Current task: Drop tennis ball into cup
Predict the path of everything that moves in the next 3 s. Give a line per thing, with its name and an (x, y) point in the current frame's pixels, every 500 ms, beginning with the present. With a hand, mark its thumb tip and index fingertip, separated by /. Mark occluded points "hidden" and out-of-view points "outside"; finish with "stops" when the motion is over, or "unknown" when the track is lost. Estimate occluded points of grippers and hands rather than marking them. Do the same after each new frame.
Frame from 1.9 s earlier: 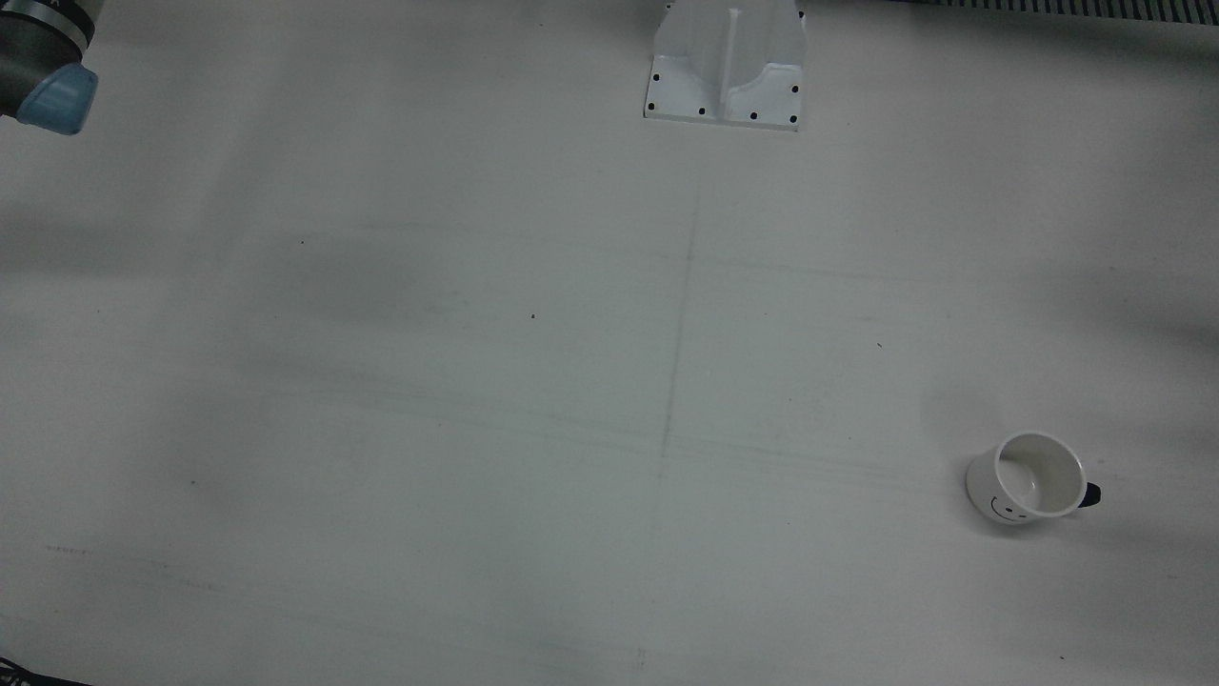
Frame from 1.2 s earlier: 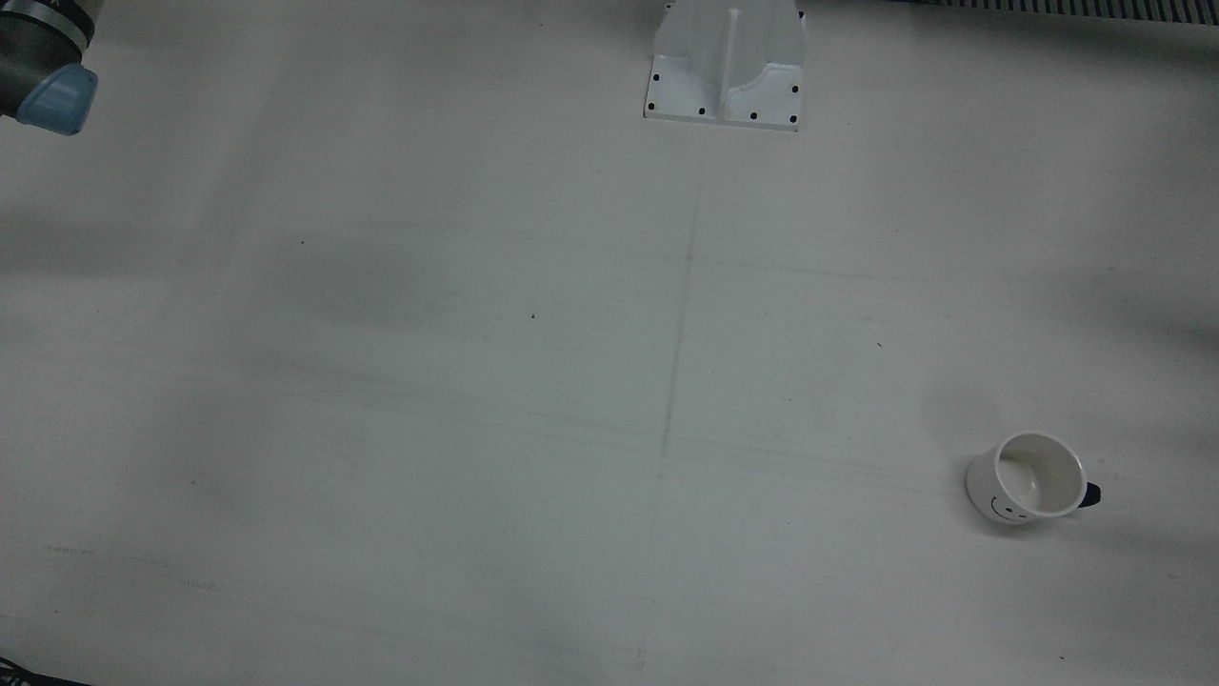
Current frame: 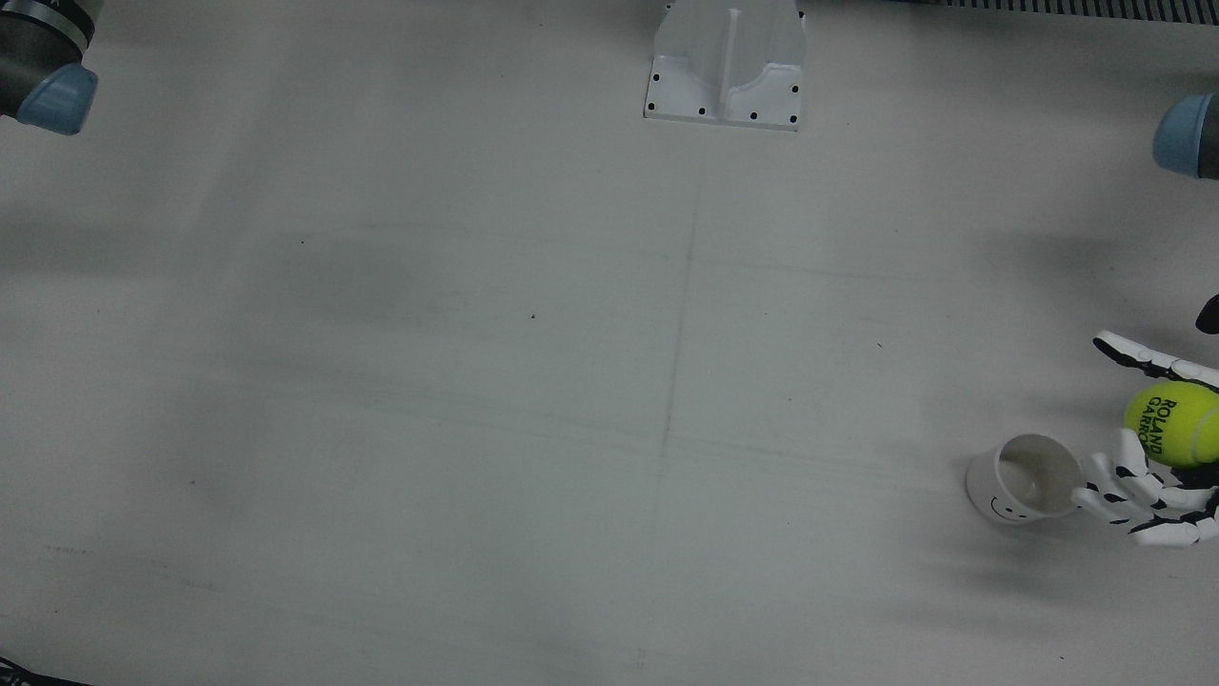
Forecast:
yellow tennis ball: (1175, 423) (1130, 444) (1084, 465) (1045, 482) (1038, 481) (1031, 479) (1025, 478)
robot hand: (1097, 339)/(1133, 535) (1070, 357)/(1094, 542) (1043, 375)/(1054, 548) (1021, 391)/(1021, 553) outside outside outside

